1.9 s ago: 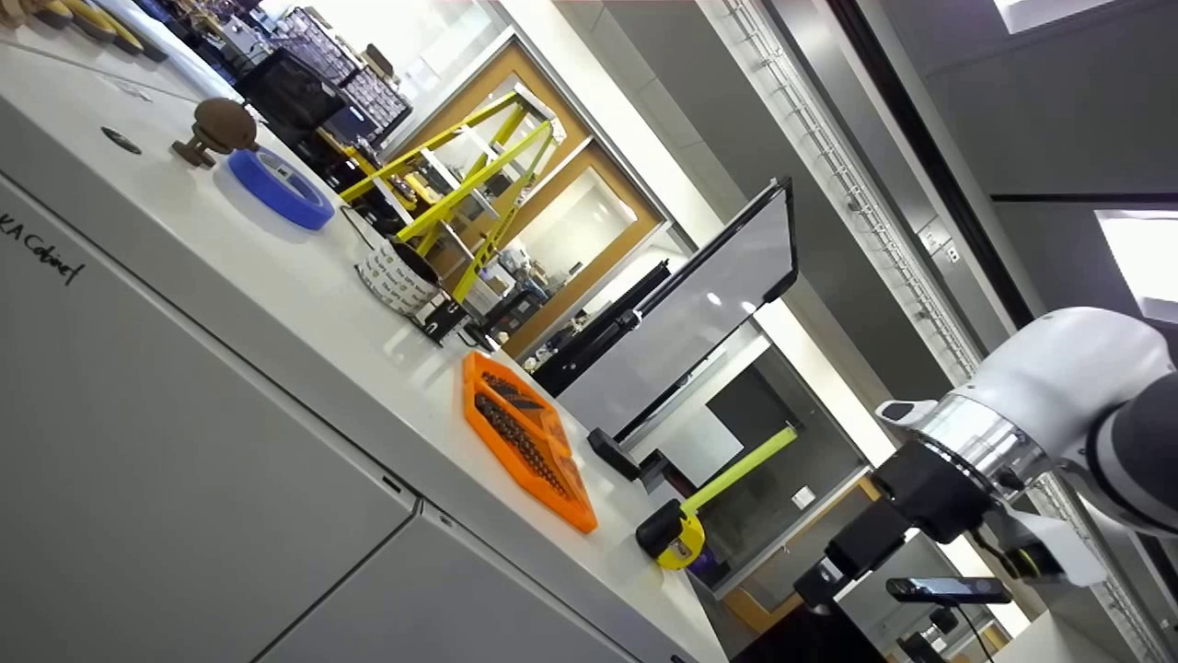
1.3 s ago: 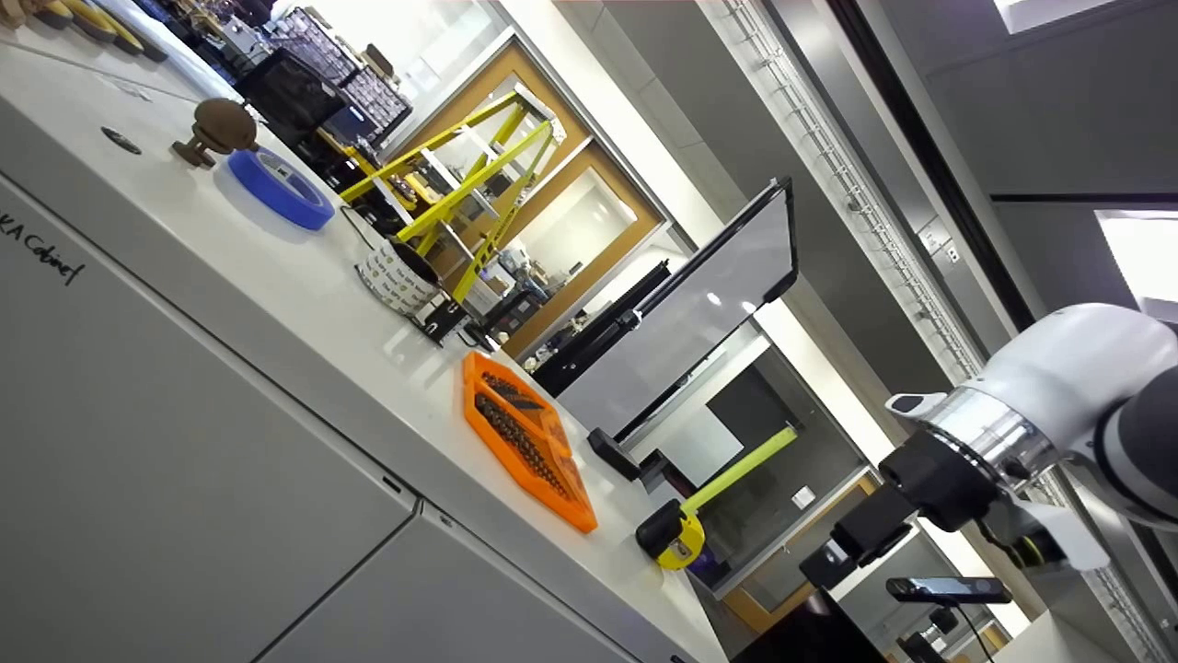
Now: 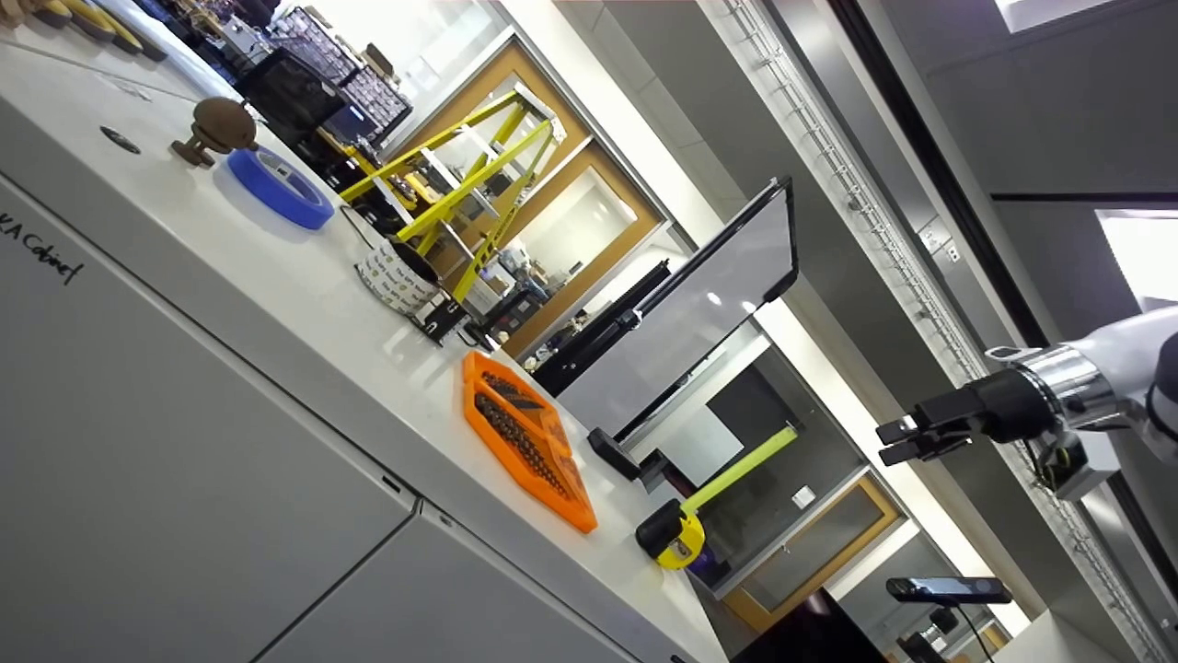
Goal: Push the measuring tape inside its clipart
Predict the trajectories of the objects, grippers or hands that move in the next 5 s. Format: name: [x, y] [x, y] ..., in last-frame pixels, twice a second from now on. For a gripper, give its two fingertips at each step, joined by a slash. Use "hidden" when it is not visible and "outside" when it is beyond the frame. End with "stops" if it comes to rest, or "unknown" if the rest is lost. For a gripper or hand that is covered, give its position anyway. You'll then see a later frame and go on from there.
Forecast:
yellow and black measuring tape: [692, 516] [692, 516] [692, 516] [692, 516] [692, 516] [692, 516] [692, 516] [692, 516] [689, 520] [680, 532] [677, 534]
gripper: [878, 457]/[878, 437] [850, 438]/[847, 424] [830, 414]/[829, 412] [826, 412]/[826, 412] [820, 418]/[820, 417] [813, 421]/[813, 420] [804, 424]/[804, 424] [799, 429]/[798, 429] [793, 432]/[793, 432] [790, 440]/[790, 440] [787, 455]/[787, 455]

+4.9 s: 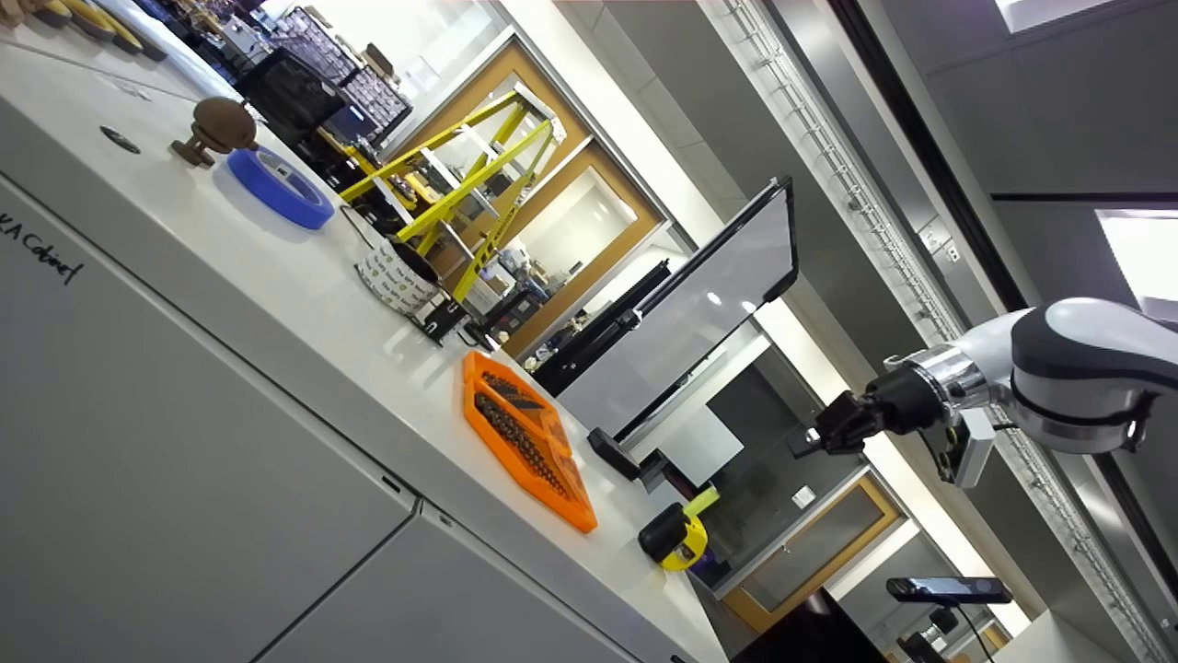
gripper: [789, 450]/[789, 450] [776, 467]/[776, 467] [744, 486]/[744, 486] [726, 488]/[726, 488] [722, 488]/[722, 488] [719, 486]/[718, 485] [713, 491]/[713, 491] [708, 498]/[708, 498] [703, 505]/[703, 505] [702, 508]/[702, 508] [699, 521]/[699, 521]

